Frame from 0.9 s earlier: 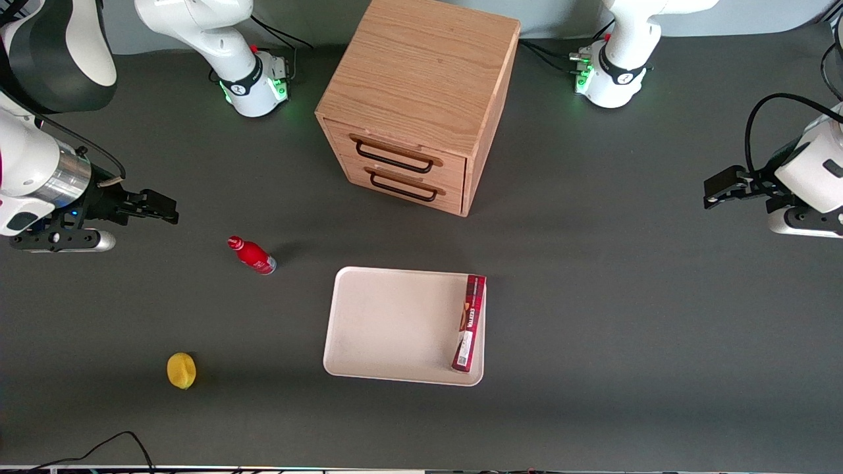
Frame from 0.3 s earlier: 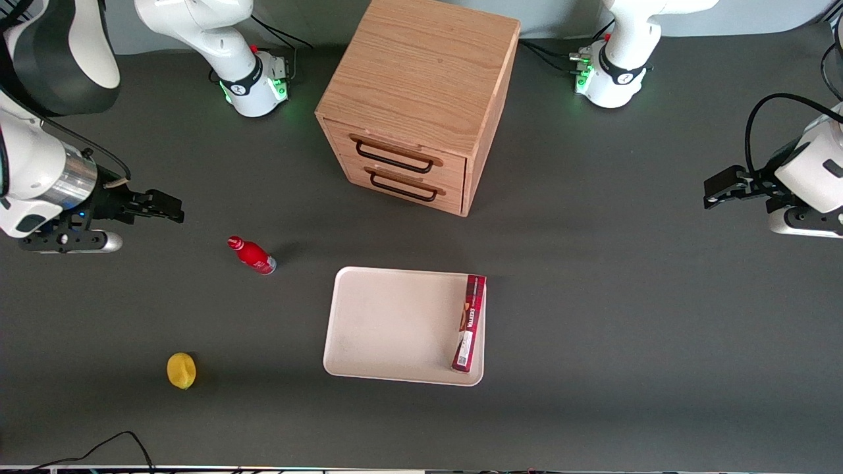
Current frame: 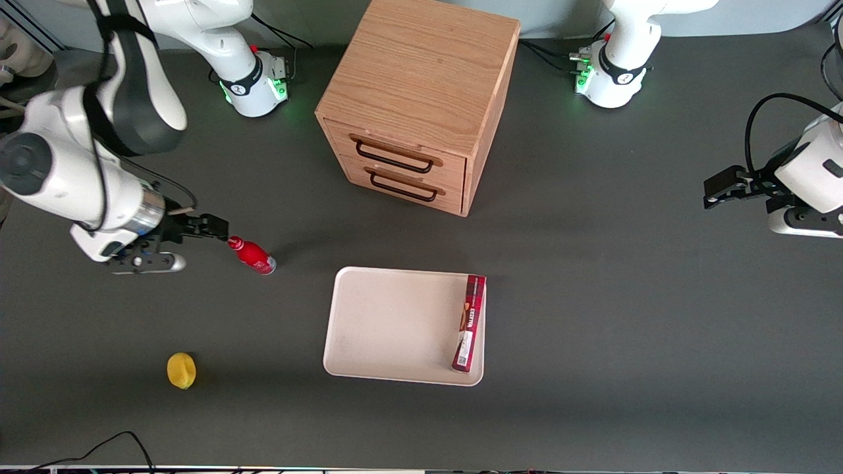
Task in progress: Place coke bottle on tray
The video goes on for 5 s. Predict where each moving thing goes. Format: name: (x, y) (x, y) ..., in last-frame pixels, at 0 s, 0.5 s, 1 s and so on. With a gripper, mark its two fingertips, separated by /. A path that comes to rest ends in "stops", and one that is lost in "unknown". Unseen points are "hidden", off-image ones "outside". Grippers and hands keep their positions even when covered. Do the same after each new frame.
red coke bottle: (253, 255) (253, 255) (253, 255) (251, 257) (226, 245) (222, 250) (257, 283) (302, 337) (335, 349) stops
gripper: (185, 239)/(226, 238) (217, 243)/(254, 242) (226, 242)/(252, 241) (233, 242)/(245, 241) (204, 232)/(218, 232) (149, 202)/(165, 202) (221, 260)/(236, 264) (285, 318)/(298, 323) (322, 332)/(334, 338) (327, 330)/(340, 336) (305, 320)/(341, 336)

